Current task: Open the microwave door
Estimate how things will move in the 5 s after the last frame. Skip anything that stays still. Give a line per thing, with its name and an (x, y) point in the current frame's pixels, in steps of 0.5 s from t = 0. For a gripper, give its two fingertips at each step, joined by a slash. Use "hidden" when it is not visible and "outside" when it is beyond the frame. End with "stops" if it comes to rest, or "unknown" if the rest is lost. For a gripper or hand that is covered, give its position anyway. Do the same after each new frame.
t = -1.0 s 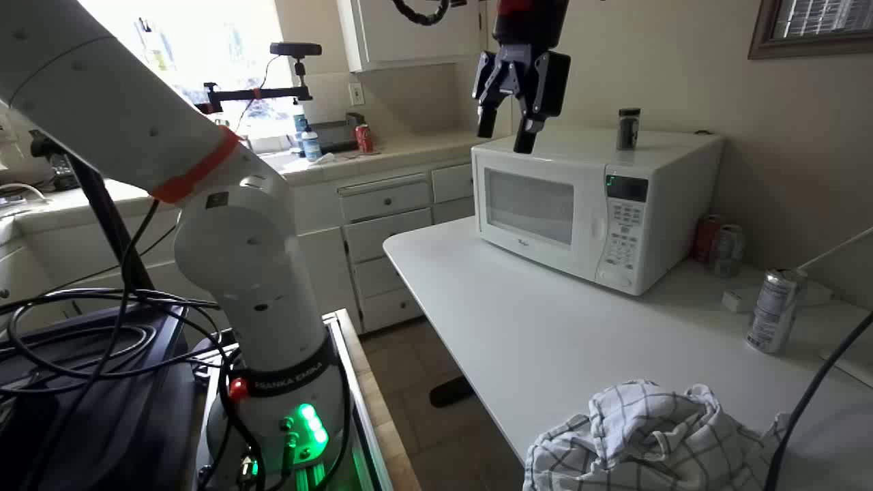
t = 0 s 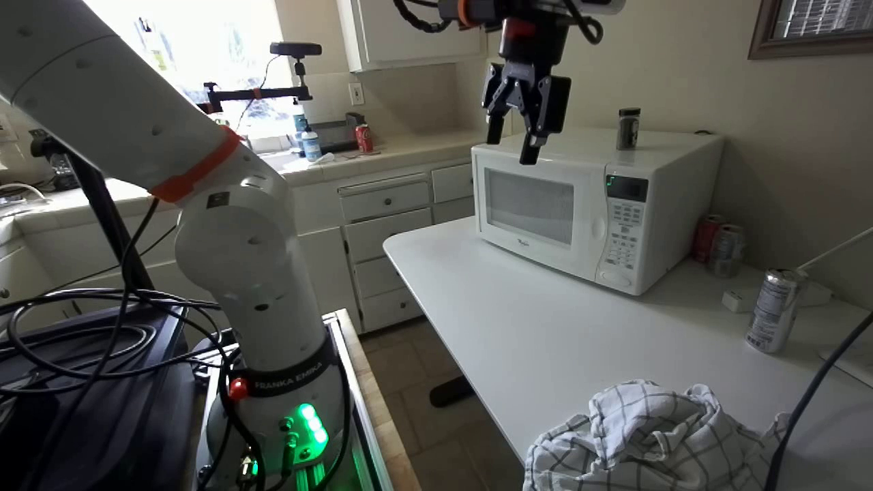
gripper: (528, 164)/(494, 146) (536, 207)/(514, 178) (530, 246)/(521, 206) (524, 247)/(514, 203) (533, 273)/(528, 230) (537, 271)/(531, 228) (563, 280)/(561, 257) (595, 284)/(595, 284) (605, 279)/(605, 279) stops

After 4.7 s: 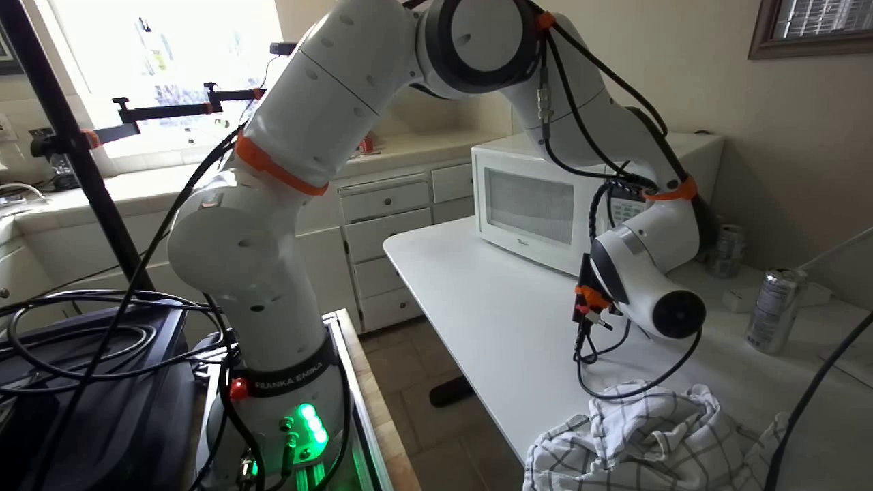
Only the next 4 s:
white microwave door: (537, 210) (523, 214) (509, 219) (488, 223) (441, 223) (420, 216) (414, 212) stops
gripper: (608, 281)/(608, 280) (609, 281)/(610, 280) (615, 280)/(615, 279) (611, 280)/(611, 279) (590, 292)/(590, 291) (585, 283)/(580, 269) (612, 234)/(592, 200) (581, 180)/(561, 152) (563, 172)/(544, 146)

